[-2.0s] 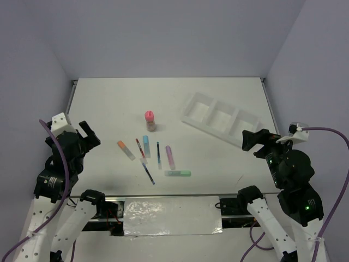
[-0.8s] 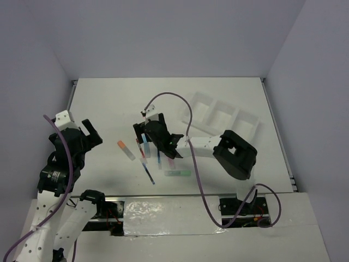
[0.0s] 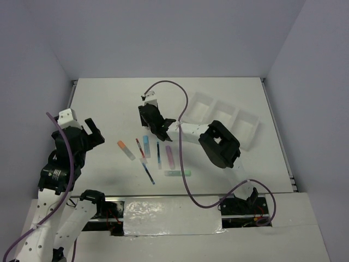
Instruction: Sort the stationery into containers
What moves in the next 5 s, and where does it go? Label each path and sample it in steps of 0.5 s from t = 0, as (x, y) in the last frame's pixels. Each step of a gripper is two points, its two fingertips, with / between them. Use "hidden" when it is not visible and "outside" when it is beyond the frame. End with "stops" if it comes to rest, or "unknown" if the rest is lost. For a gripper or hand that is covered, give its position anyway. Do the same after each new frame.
pink-capped bottle: hidden (177, 101) (202, 102) (200, 107) (200, 110) stops
purple highlighter: (170, 157) (170, 157) (170, 157) (170, 157) (170, 157) (170, 157) (171, 157) (193, 138) (219, 115) (216, 119) (217, 119)
robot's right gripper: (144, 116)/(151, 114) (167, 98)/(176, 97) (202, 92)/(208, 95) (197, 99)/(204, 102) (196, 87)/(212, 90) (165, 150)/(175, 145) (166, 156)/(172, 154) (177, 145)/(179, 145) (220, 111)/(221, 111) (206, 112)/(222, 114) (171, 151)/(185, 145)

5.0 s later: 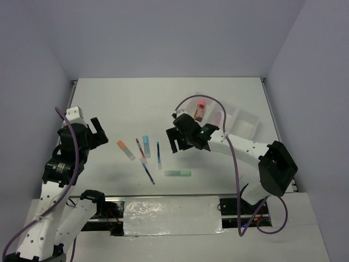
green highlighter: (178, 174) (178, 174) (178, 173) (202, 133) (220, 117) (224, 121) hidden hidden (224, 122) stops
orange highlighter: (126, 150) (126, 150) (126, 150) (126, 150) (126, 150) (126, 150) (126, 150) (125, 150) (133, 146) (146, 135) (153, 138)
robot's left gripper: (82, 137)/(103, 131) (83, 137)/(104, 131) (84, 137)/(104, 131) (91, 135)/(111, 130) (125, 138)/(143, 135) (133, 139)/(148, 136) (121, 144)/(135, 138) (119, 150)/(125, 146) (124, 145)/(129, 142) (144, 133)/(148, 131) (142, 134)/(155, 126)
robot's right gripper: (173, 148)/(187, 143) (173, 174)/(182, 162) (179, 174)/(181, 170) (204, 126)/(208, 125) (220, 111)/(224, 112) (214, 107)/(231, 111) (197, 117)/(215, 117) (186, 123)/(204, 121) (165, 141)/(177, 135) (151, 140)/(160, 136) (148, 138)/(149, 138)

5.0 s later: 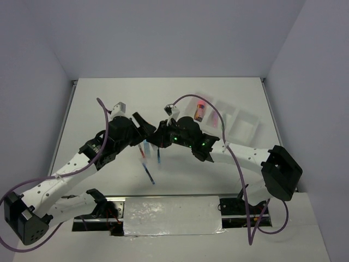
orange highlighter: (151, 139) (183, 129) (216, 119) (220, 119) hidden hidden (220, 119) (220, 119) hidden (220, 118) (220, 118)
blue highlighter: (147, 146) (147, 146) (147, 146) (147, 146) (147, 146) (151, 145) (195, 113) (210, 115) stops
robot's left gripper: (143, 134)/(155, 127) (134, 127)/(152, 121) (145, 131)/(163, 130) (143, 135)/(158, 134) (142, 140)/(154, 139) (148, 138)/(153, 137) (196, 100)/(201, 100) (216, 103)/(221, 104) (189, 94)/(206, 95) (101, 127)/(120, 120) (95, 139)/(115, 133)
robot's right gripper: (148, 138)/(149, 138) (215, 119)/(217, 120) (217, 108)/(230, 113) (209, 106)/(224, 110) (200, 116)/(215, 117) (202, 114)/(217, 116) (219, 115)/(234, 119) (230, 118)/(247, 122) (210, 127)/(225, 128) (153, 146)/(164, 143) (157, 153)/(160, 152)

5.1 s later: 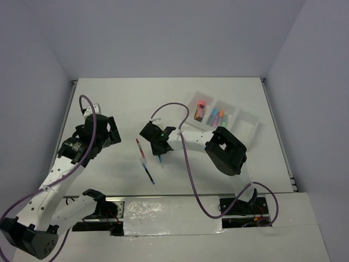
teal pen: (159, 155) (220, 121) (245, 120) (244, 123) (241, 128) (241, 128) (241, 128) (241, 128) hidden (241, 128) (241, 128)
red pen: (141, 150) (141, 150) (141, 150) (141, 150) (141, 150) (143, 149) (167, 136) (189, 126) hidden (245, 124) (245, 129)
robot's left gripper: (95, 140)/(115, 135) (109, 142)/(127, 136) (122, 139)/(138, 133) (124, 141)/(141, 135) (128, 143)/(144, 137) (137, 144)/(143, 142) (163, 133)/(163, 133) (189, 120)/(189, 120) (166, 118)/(182, 113) (134, 150)/(152, 146) (134, 154)/(152, 150)
robot's right gripper: (159, 152)/(159, 152) (222, 111)/(222, 111) (247, 119)/(247, 119) (244, 120)/(245, 120) (231, 116)/(249, 116) (220, 108)/(234, 108) (187, 133)/(199, 130) (179, 137)/(184, 135) (210, 119)/(212, 119) (245, 125)/(246, 125) (237, 122)/(255, 124)

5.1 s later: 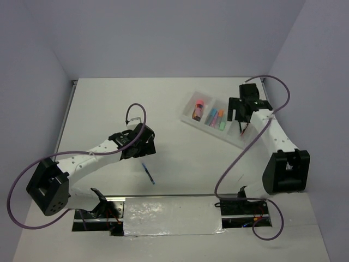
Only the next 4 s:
dark blue pen: (148, 172) (148, 172) (148, 172) (196, 135) (239, 124) (239, 129) (236, 129) stops
robot's left gripper: (133, 154)/(151, 150) (90, 135)/(108, 123) (79, 139)/(99, 129) (93, 138)/(113, 133) (99, 136)/(119, 132) (100, 135)/(119, 131) (84, 128)/(105, 121) (67, 134)/(89, 124) unknown
robot's right gripper: (231, 119)/(249, 120) (150, 157)/(162, 151) (145, 172)/(150, 169) (191, 136)/(191, 136) (241, 121)/(241, 121) (232, 119)/(250, 118) (237, 117)/(258, 118) (247, 142)/(270, 142) unknown

